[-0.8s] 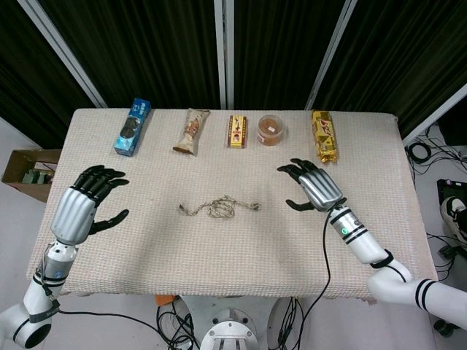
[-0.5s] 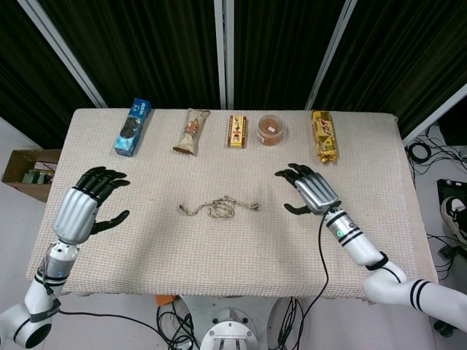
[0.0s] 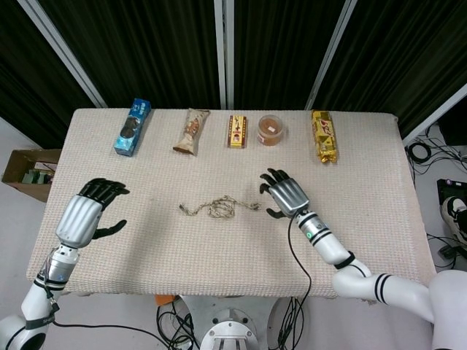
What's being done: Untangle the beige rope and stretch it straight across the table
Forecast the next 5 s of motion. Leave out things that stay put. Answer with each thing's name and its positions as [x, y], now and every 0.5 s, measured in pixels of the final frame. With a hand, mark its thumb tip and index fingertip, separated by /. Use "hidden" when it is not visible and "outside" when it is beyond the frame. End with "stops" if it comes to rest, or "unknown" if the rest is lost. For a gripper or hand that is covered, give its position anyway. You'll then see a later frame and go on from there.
beige rope: [220, 207] [220, 207] [220, 207] [222, 205] [224, 202] [231, 201] [231, 201] [231, 201] [231, 201] [231, 201] [235, 195]
left robot hand: [125, 222]/[130, 192] [123, 224]/[127, 194] [120, 225]/[123, 196] [137, 225]/[142, 199] [160, 222]/[165, 200] [198, 213]/[198, 199] [208, 215]/[202, 204] [202, 214]/[196, 204] [197, 212]/[194, 207] [193, 207]/[191, 203] [163, 195]/[163, 191]
right robot hand: [267, 210]/[261, 192] [250, 210]/[246, 199] [247, 205]/[247, 201] [257, 192]/[256, 188] [269, 181]/[267, 177] [281, 180]/[280, 175] [281, 181]/[280, 178] [281, 183]/[280, 179] [280, 183]/[280, 179] [281, 183]/[280, 179] [302, 179]/[302, 175]

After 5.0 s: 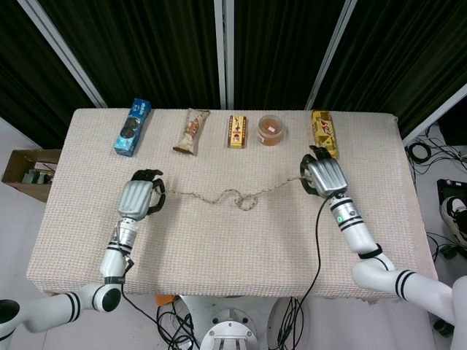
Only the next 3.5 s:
beige rope: [235, 195] [236, 192] [232, 195] [229, 198] [226, 200] stops
left robot hand: [163, 195]/[163, 191] [132, 199]/[131, 195] [123, 202]/[122, 199] [114, 204]/[113, 201] [107, 205]/[106, 201] [107, 207]/[105, 203] [109, 207]/[103, 192] [79, 209]/[70, 181]
right robot hand: [302, 179]/[302, 175] [325, 189]/[326, 184] [336, 192]/[337, 188] [344, 194]/[345, 190] [347, 194]/[347, 190] [345, 197]/[346, 193] [346, 202]/[347, 181] [380, 205]/[384, 172]

